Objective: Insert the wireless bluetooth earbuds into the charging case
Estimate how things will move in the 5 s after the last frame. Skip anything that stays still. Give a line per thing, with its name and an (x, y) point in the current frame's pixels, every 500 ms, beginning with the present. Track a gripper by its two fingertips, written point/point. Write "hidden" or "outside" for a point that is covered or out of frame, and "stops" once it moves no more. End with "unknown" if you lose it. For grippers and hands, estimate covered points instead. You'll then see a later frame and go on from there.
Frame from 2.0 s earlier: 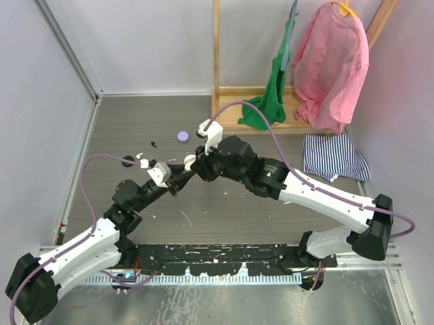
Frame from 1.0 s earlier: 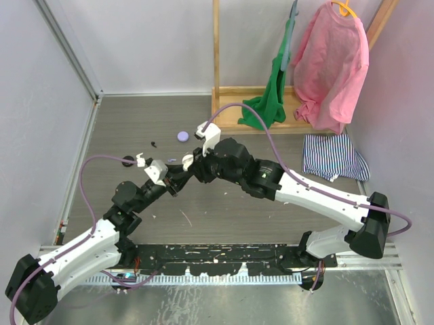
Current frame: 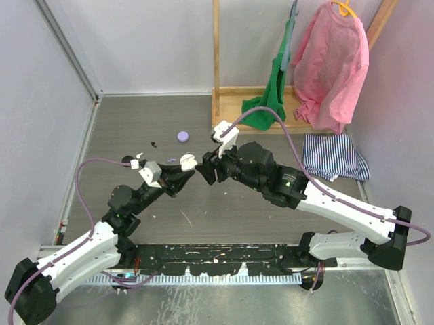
white charging case: (188, 162) (190, 165) (191, 167) (192, 167) (192, 167) (192, 167) (193, 169) (195, 169) (197, 169) stops
robot's left gripper: (190, 165)/(193, 169) (193, 169)/(195, 173) (193, 169)/(196, 174) (194, 170)/(197, 174) (195, 171)/(198, 175) (195, 171)/(198, 175) (195, 172)/(198, 176) (197, 171)/(200, 176) (201, 172)/(203, 177) stops
robot's right gripper: (197, 166)/(209, 155) (200, 166)/(213, 155) (197, 170)/(209, 158) (195, 172)/(206, 159) (192, 173)/(202, 161) (193, 173)/(204, 160) (211, 173)/(218, 161) (211, 183)/(214, 169) (207, 176)/(208, 164) (203, 179)/(203, 168) (202, 177)/(202, 168)

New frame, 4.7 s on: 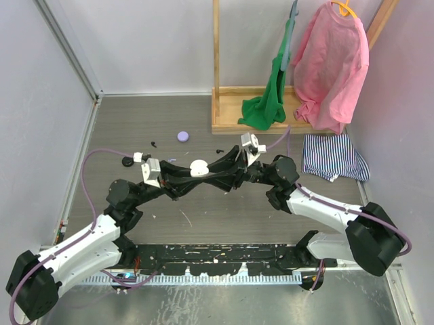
white charging case: (199, 169) (200, 168) (199, 169) (199, 170) (200, 170) (201, 171) (202, 170) (202, 172) (205, 176) (212, 180) (218, 183)
robot's left gripper: (202, 171)/(204, 176) (204, 171)/(205, 176) (204, 172)/(205, 176) (201, 172)/(203, 178) (200, 171)/(202, 178) (200, 174)/(201, 178) (202, 174)/(203, 177) (202, 175)/(203, 178) (198, 177)/(201, 184) (182, 176)/(192, 184) (170, 172)/(189, 178)
robot's right gripper: (202, 179)/(202, 169) (202, 176)/(202, 168) (202, 175)/(201, 169) (202, 177)/(202, 170) (203, 177)/(203, 171) (203, 179)/(203, 172) (203, 178)/(203, 171) (203, 178)/(203, 172) (206, 183)/(206, 177) (213, 186)/(214, 179) (219, 189)/(221, 183)

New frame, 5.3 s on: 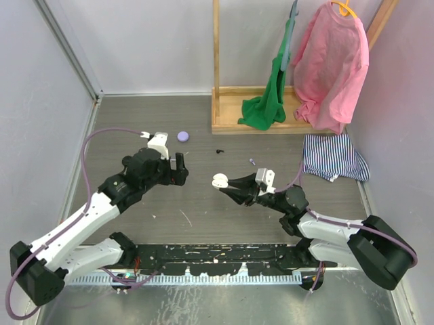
white earbud: hidden hidden (138, 156) (140, 155) (142, 155) hidden hidden (189, 185) stops
robot's left gripper: (164, 168)/(187, 171) (142, 161)/(160, 156) (132, 153)/(144, 148) (134, 154)/(142, 152) (140, 156)/(144, 155) (146, 159)/(149, 158) (166, 171)/(169, 171) (182, 182)/(184, 184) (186, 183)/(190, 188) (183, 176)/(195, 184) (182, 170)/(196, 175)

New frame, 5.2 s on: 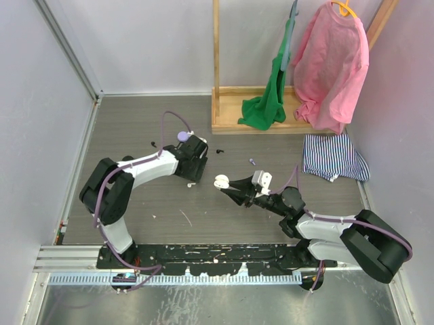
robot's left gripper: (181, 174)/(195, 179) (176, 183)/(190, 188) (175, 183)/(189, 187) (173, 181)/(187, 185) (172, 173)/(187, 176) (181, 176)/(196, 178) (180, 181)/(195, 183) (174, 183)/(186, 185) (178, 179)/(189, 180) (186, 177)/(192, 178) (187, 180)/(191, 181)

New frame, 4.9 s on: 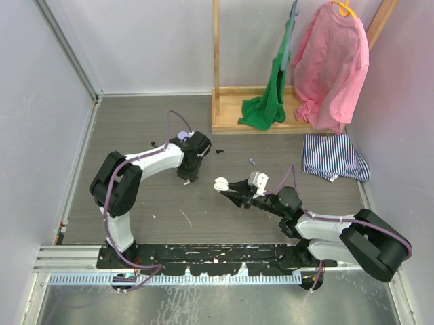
white charging case: (221, 184) (221, 185) (221, 184) (220, 179) (219, 173) (216, 167) stops
white earbud: (186, 182) (188, 182) (190, 180) hidden hidden hidden (205, 162) hidden hidden hidden hidden
robot's left gripper: (186, 179)/(191, 180) (188, 180)/(192, 181) (190, 180)/(193, 181) (191, 170)/(194, 170) (191, 159)/(194, 159) (196, 157)/(197, 156) (208, 157)/(210, 157) (213, 162)/(214, 162) stops
robot's right gripper: (221, 190)/(224, 185) (221, 191)/(224, 185) (221, 191)/(223, 185) (220, 186)/(223, 180) (218, 179)/(221, 174) (215, 171)/(219, 166) stops

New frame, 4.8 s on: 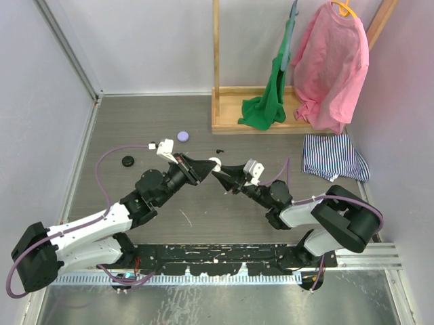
robot's left gripper: (213, 161)/(214, 161) (212, 162)/(214, 162) (214, 162)/(216, 162) (213, 164)/(214, 163) (211, 164)/(214, 164) (209, 166)/(214, 165) (208, 168)/(214, 168) (214, 170)/(221, 171) (220, 170)/(227, 171) (216, 169)/(225, 171) (198, 161)/(209, 163)

